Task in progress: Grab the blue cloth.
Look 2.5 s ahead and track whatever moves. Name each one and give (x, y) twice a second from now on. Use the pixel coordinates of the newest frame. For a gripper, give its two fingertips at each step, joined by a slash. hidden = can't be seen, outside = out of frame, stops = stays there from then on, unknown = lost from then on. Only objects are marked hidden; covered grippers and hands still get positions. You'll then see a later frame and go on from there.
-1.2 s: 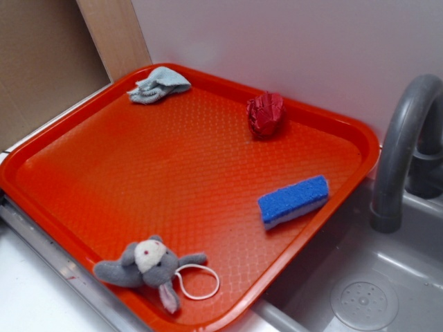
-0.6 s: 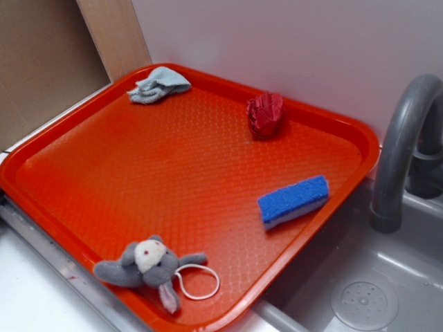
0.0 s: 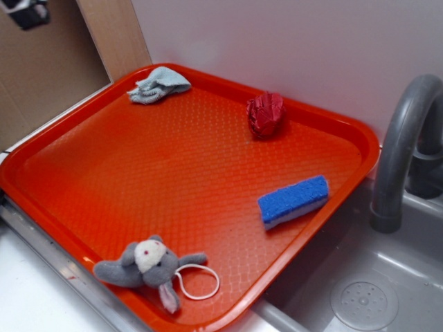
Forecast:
light blue cloth: (159, 86) (159, 86) (159, 86) (158, 87) (152, 93) (128, 93)
robot's right gripper: outside/(31, 20) (61, 54)/(100, 34) (113, 75)/(148, 57) (136, 84)/(163, 72) (143, 87)/(156, 81) (112, 65)/(123, 62)

